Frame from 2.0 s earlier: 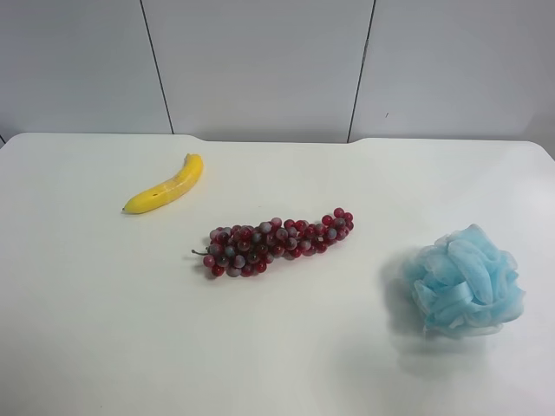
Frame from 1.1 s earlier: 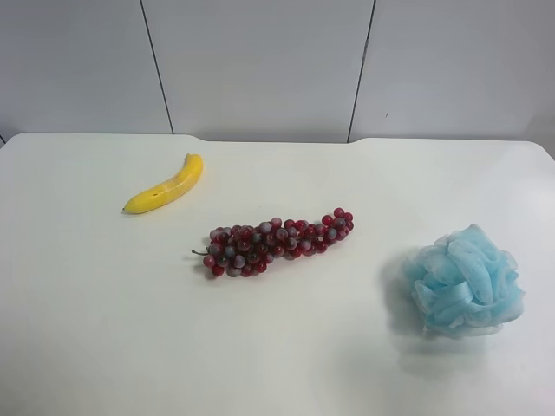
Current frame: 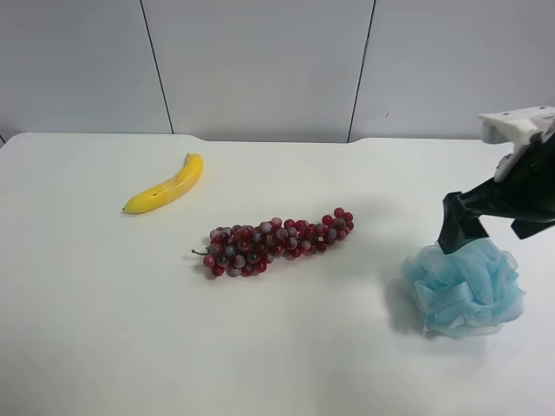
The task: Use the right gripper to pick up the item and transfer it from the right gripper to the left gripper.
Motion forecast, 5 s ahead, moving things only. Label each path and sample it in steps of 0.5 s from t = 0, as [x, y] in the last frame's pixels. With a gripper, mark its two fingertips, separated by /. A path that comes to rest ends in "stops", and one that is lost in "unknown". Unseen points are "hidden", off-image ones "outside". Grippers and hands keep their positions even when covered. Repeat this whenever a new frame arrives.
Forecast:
light blue bath pouf: [464, 281] [460, 295] [462, 273] [433, 220] [351, 184] [220, 219] [147, 205] [146, 201] [165, 200] [172, 197] [174, 192]
left gripper: outside outside outside outside outside outside [109, 302]/[42, 192] [141, 261]/[111, 181] [135, 239]/[127, 215] [137, 236]/[129, 215] [137, 234]/[129, 213]
right gripper: [446, 253]/[521, 238] [446, 290]/[459, 287] [455, 257]/[464, 256] [431, 199]/[439, 198] [349, 162]/[356, 164] [218, 186]/[226, 188] [151, 165]/[160, 169] [135, 164]/[156, 172] [121, 153]/[178, 173] [134, 188]/[203, 180] [333, 208]/[390, 192]

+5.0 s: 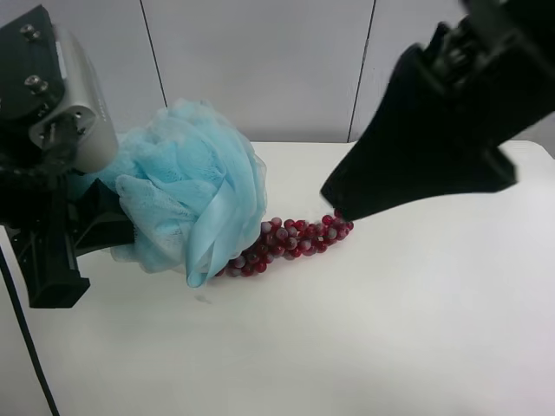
light blue bath pouf: [174, 192] [174, 192] [175, 191] [176, 190] [176, 190] [166, 167] [82, 182] [85, 233] [88, 254] stops
left gripper: [137, 234]/[129, 213] [137, 234]/[129, 213] [137, 234]/[129, 213] [139, 232]/[131, 212] [139, 232]/[131, 211] [145, 209]/[139, 193] [78, 209]/[69, 202] [85, 254]/[52, 250] [95, 276]/[23, 274] outside outside

